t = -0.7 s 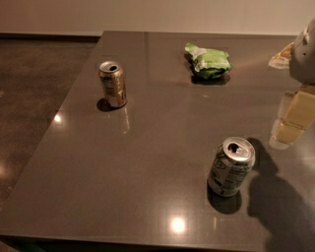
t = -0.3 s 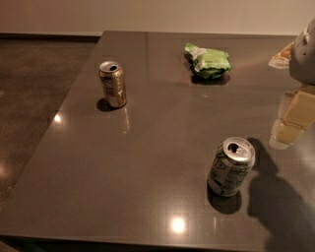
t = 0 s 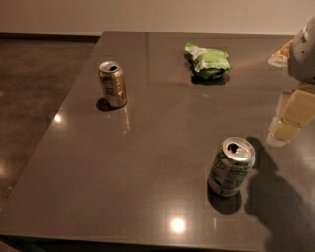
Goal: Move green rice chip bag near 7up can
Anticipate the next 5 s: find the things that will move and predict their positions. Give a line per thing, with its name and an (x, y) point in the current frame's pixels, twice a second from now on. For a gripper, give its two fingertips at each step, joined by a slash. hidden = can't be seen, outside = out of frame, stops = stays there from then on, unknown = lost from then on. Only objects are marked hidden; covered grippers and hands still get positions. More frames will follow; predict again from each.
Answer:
robot gripper: (274, 143)/(269, 62) (260, 126)/(264, 53) (245, 109)/(254, 45) (234, 100)/(247, 43) (225, 92)/(241, 43) (219, 87)/(235, 43) (216, 85)/(231, 45) (213, 84)/(228, 45) (212, 81)/(224, 51) (215, 75)/(220, 57) (220, 71)/(221, 61)

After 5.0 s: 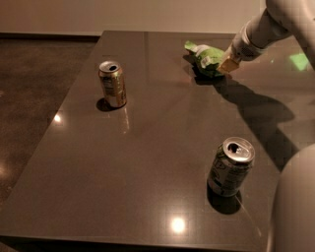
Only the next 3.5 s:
green rice chip bag: (208, 60) (209, 70) (210, 81) (212, 93) (213, 107) (208, 118) (206, 125) (204, 129)
robot gripper: (220, 71)/(221, 61) (225, 78)/(225, 68) (230, 84)/(228, 76) (236, 93)/(233, 85) (241, 106)/(237, 98) (237, 120)/(232, 111) (237, 131)/(227, 111) (239, 141)/(223, 104)

